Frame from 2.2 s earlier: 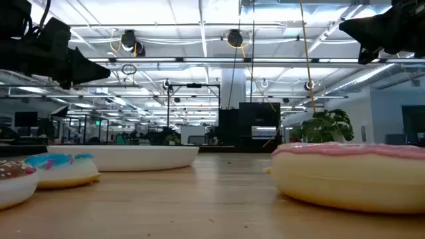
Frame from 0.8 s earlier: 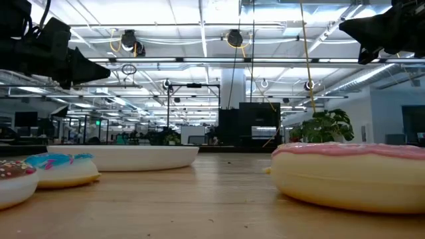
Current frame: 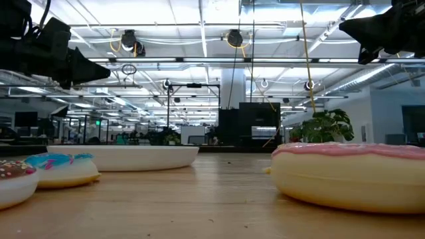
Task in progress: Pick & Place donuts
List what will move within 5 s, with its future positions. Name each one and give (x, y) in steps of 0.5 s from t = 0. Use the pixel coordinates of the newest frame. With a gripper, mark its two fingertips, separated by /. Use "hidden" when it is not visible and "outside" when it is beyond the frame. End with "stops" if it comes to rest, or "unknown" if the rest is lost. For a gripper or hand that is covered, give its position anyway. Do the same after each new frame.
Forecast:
robot's left gripper: (114, 74)/(115, 73) (114, 74)/(115, 73) (114, 74)/(115, 73) (114, 74)/(115, 73) (114, 74)/(115, 73) (114, 74)/(115, 73) (114, 74)/(115, 73) (115, 68)/(115, 66) (120, 22)/(120, 20) (135, 21)/(136, 19) (96, 48)/(85, 38)

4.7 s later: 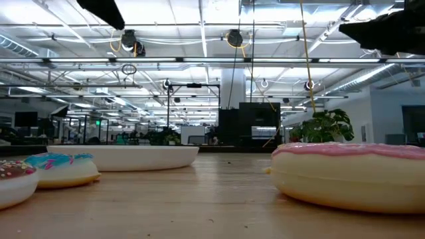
robot's left gripper: (130, 30)/(130, 27) (55, 56)/(32, 40) outside outside outside outside outside outside outside outside outside
robot's right gripper: (340, 28)/(340, 28) (343, 16)/(343, 16) (342, 18)/(342, 18) (342, 19)/(342, 19) stops

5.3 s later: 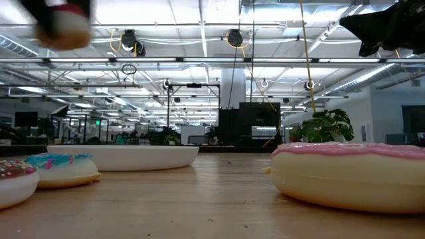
red-frosted donut: (64, 29) (163, 106) (157, 129) (154, 145) (155, 151) stops
robot's left gripper: (90, 42)/(64, 42) (173, 116)/(166, 118) (166, 147)/(157, 149) (170, 148)/(152, 155) (172, 112)/(153, 116) (92, 30)/(55, 9) (35, 29)/outside (39, 30)/(14, 19) (18, 110)/outside outside outside

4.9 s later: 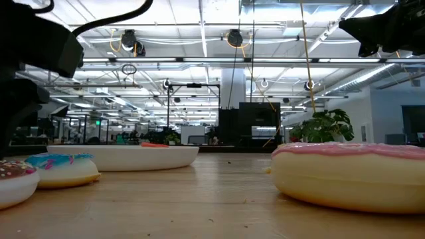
white-frosted sprinkled donut: hidden hidden (1, 166) (5, 139) (38, 89) (95, 64) (110, 80) (113, 119) (116, 143) (118, 151) (122, 150)
robot's left gripper: outside outside outside outside (73, 73)/(60, 62) (105, 73)/(99, 67) (125, 83)/(124, 80) (127, 125)/(126, 124) (124, 156)/(122, 157) (129, 160)/(125, 162) (131, 156)/(122, 160)

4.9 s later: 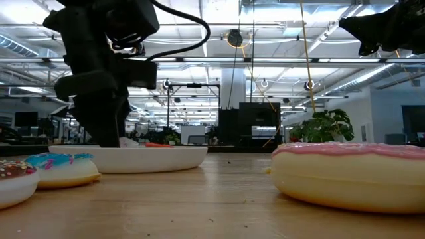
robot's left gripper: (131, 156)/(123, 160) (147, 105)/(140, 102) (152, 34)/(143, 23) (110, 42)/(109, 42) (109, 50)/(109, 50) (123, 46)/(123, 46) (119, 45)/(118, 44) (105, 22)/(103, 21) (64, 51)/(36, 44) (53, 115)/outside (63, 150)/outside

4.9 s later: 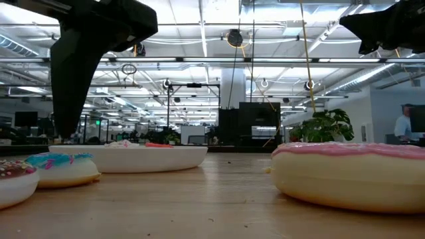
chocolate sprinkled donut: (3, 185) (3, 185) (3, 185) (3, 185) (2, 184) (1, 158) (58, 27) (135, 42) (152, 87) (170, 133) (174, 152)
robot's left gripper: (55, 143)/outside (54, 156)/outside (37, 161)/outside (40, 180)/outside (36, 196)/outside outside (62, 52)/(25, 44) (144, 60)/(132, 56) (179, 139)/(172, 141) (182, 150)/(175, 151) (183, 154)/(166, 158)

